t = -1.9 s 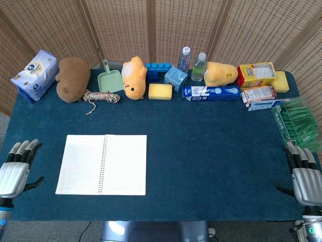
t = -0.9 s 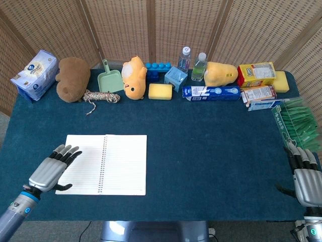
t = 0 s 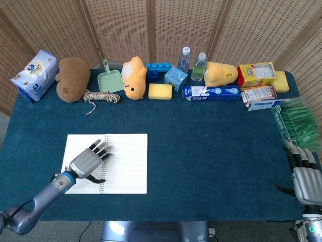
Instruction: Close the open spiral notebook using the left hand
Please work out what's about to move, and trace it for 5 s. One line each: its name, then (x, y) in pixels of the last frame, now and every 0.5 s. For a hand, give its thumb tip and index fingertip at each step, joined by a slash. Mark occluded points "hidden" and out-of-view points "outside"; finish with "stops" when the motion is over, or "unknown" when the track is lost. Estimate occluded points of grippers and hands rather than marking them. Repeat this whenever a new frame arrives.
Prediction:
white spiral notebook: (104, 164) (97, 166) (88, 175) (84, 183) (84, 183) (83, 185) (78, 190) stops
left hand: (106, 180)/(110, 155) (95, 184)/(100, 157) (84, 196)/(90, 168) (75, 207)/(81, 179) (77, 196)/(80, 170) (76, 195)/(79, 169) (67, 202)/(71, 174) (68, 209)/(76, 179) (61, 235)/(71, 214) (62, 241)/(72, 223) (66, 241)/(77, 224)

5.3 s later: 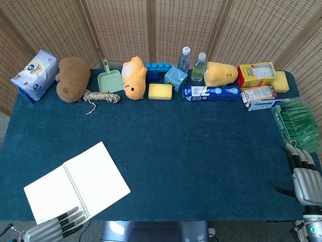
left hand: (70, 241)/(83, 225) (78, 241)/(92, 227) (70, 241)/(84, 225) (56, 241)/(67, 240) (56, 241)/(69, 241) (56, 241)/(71, 237) (58, 241)/(74, 235) (58, 239)/(74, 233) (58, 235)/(73, 231) (59, 230)/(74, 227) (59, 227)/(74, 225)

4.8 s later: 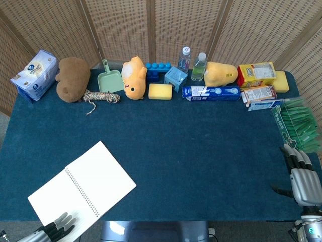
white spiral notebook: (82, 193) (82, 193) (83, 192) (84, 191) (86, 190) (89, 186) (96, 179) (106, 171) (119, 164) (129, 160) (134, 159)
left hand: (59, 228)/(74, 225) (59, 227)/(75, 226) (60, 225)/(77, 225) (60, 219)/(76, 219) (60, 214)/(75, 216) (57, 205)/(70, 204) (63, 192)/(76, 190) (75, 172)/(88, 168) (97, 158)/(113, 151) (120, 154)/(138, 146) (134, 156)/(151, 146)

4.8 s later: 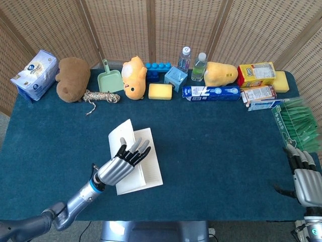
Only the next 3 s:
left hand: (132, 155)/(150, 147) (137, 156)/(152, 145) (136, 158)/(149, 148) (134, 159)/(146, 150) (121, 160)/(132, 147) (75, 170)/(83, 147) (48, 176)/(53, 147)

